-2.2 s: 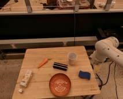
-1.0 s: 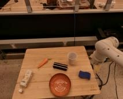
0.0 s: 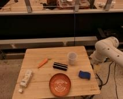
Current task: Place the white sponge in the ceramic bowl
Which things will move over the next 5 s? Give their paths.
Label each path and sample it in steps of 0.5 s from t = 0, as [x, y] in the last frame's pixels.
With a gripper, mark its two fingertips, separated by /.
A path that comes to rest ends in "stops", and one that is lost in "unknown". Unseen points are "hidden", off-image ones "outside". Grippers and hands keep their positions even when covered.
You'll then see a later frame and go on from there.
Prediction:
robot's right gripper: [95, 71]/[92, 57] [95, 71]/[92, 57] [95, 71]/[92, 57] [95, 71]/[92, 57] [95, 71]/[92, 57] [95, 71]/[92, 57] [93, 73]/[90, 60] [92, 75]/[90, 62] [92, 76]/[89, 63] [91, 77]/[89, 64] [90, 77]/[88, 65]

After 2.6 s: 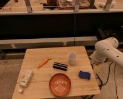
robot's right gripper: [95, 72]/[91, 58] [93, 73]/[90, 60] [92, 75]/[89, 62] [91, 76]/[89, 63] [91, 77]/[89, 64] [90, 78]/[88, 65] [90, 78]/[88, 65] [90, 78]/[88, 66] stops

